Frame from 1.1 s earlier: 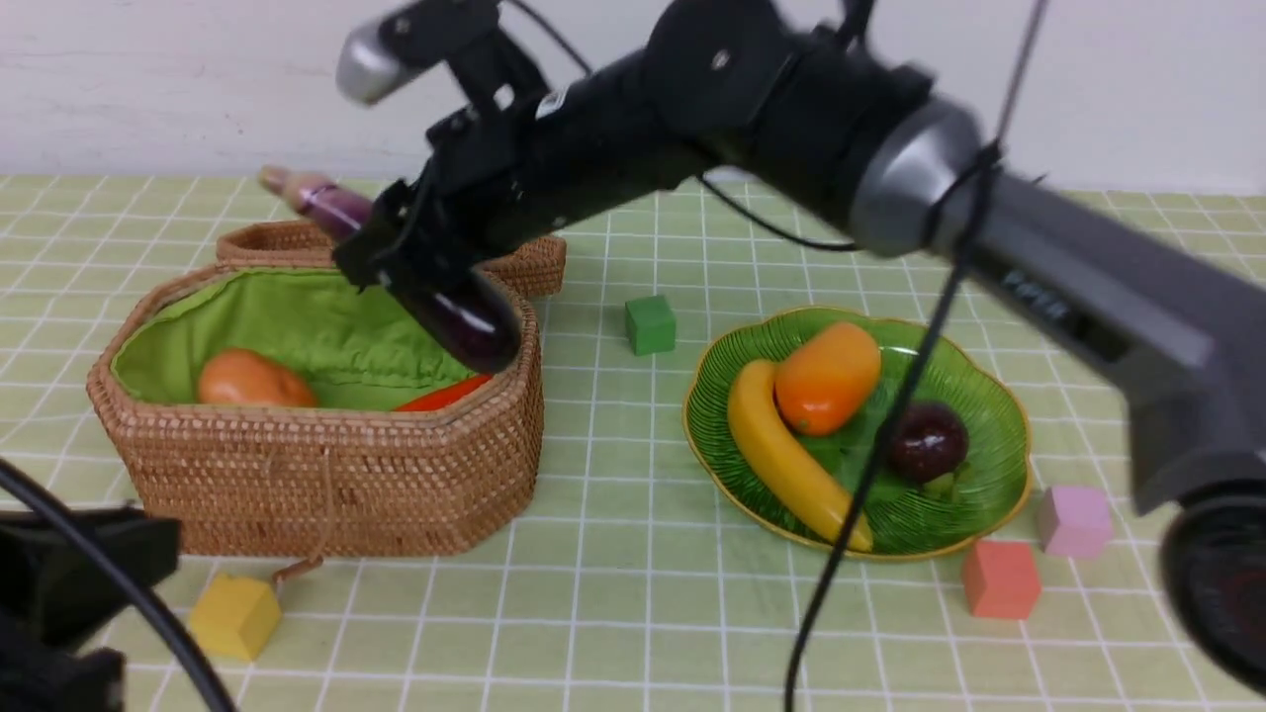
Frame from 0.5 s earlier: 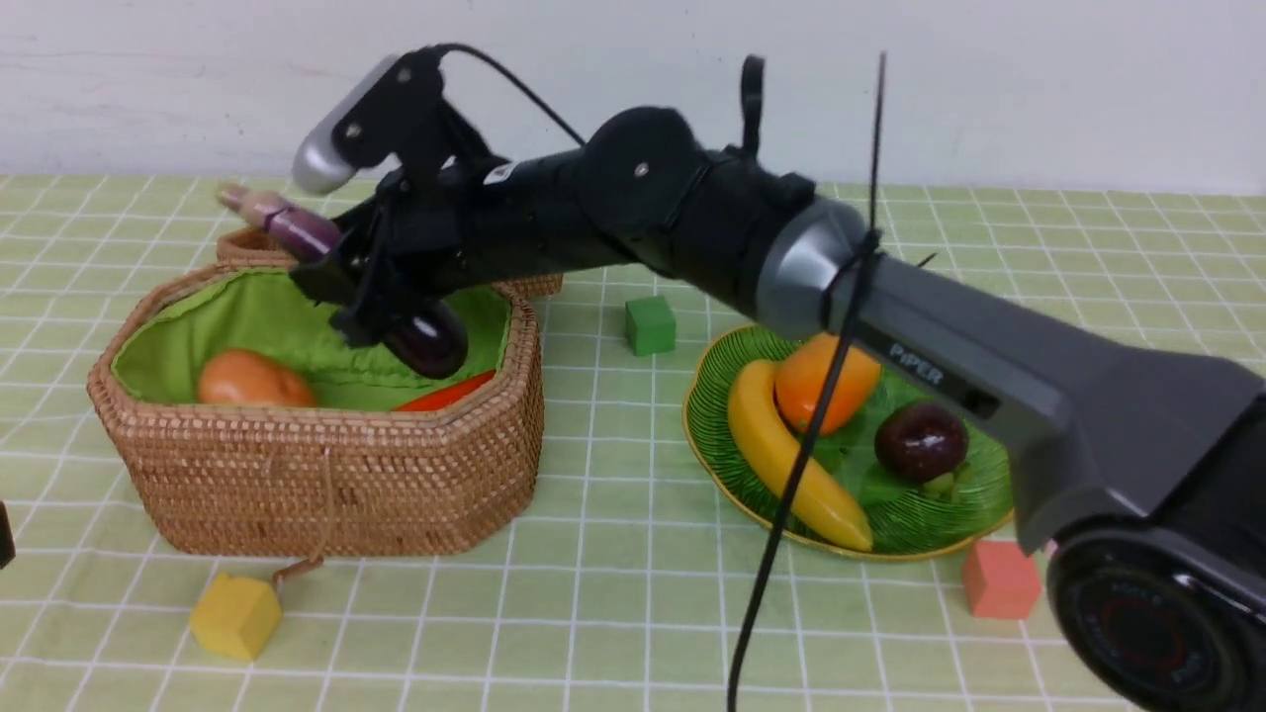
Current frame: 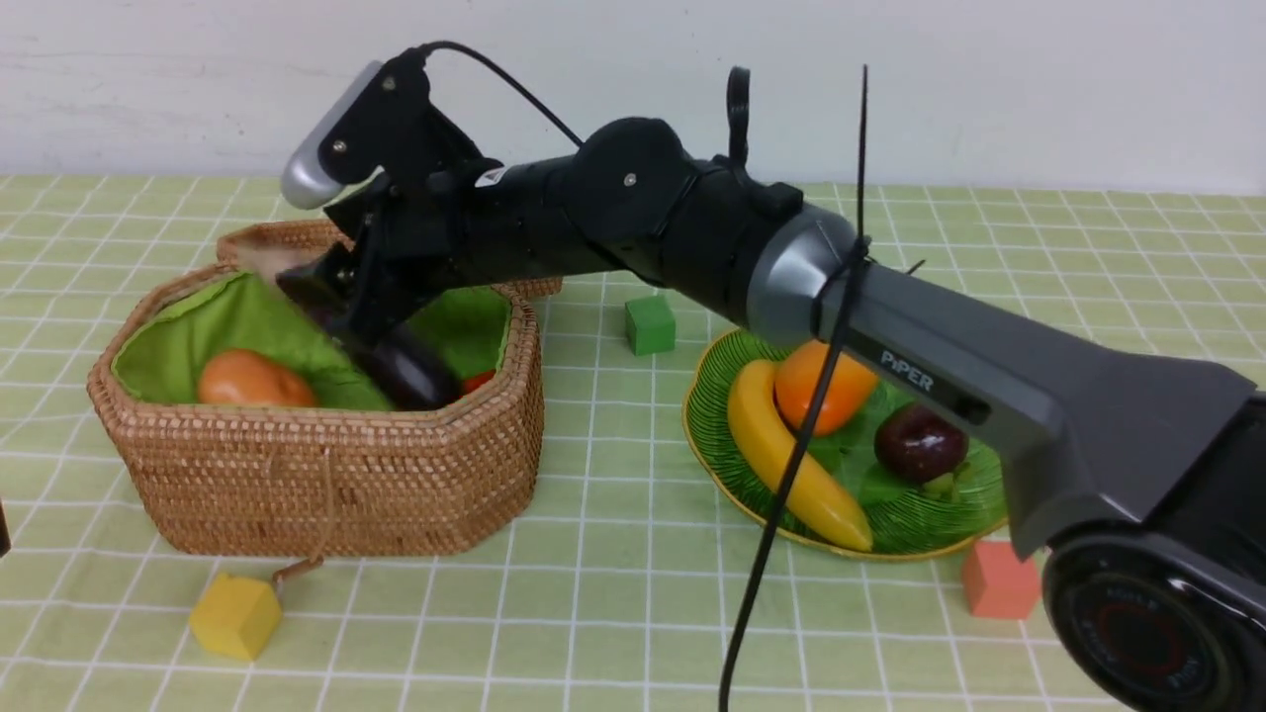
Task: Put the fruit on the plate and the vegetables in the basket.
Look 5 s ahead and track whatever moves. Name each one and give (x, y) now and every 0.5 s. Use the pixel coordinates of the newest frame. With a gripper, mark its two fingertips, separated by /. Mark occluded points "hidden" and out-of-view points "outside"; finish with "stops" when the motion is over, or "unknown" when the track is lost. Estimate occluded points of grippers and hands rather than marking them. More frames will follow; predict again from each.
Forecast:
robot's left gripper: outside outside/(0, 516) outside outside outside outside outside outside (13, 708)/(13, 708) outside outside
robot's right gripper: (292, 286)/(339, 224) (495, 267)/(541, 229) (817, 349)/(818, 349) (1193, 671)/(1195, 670) outside outside outside stops

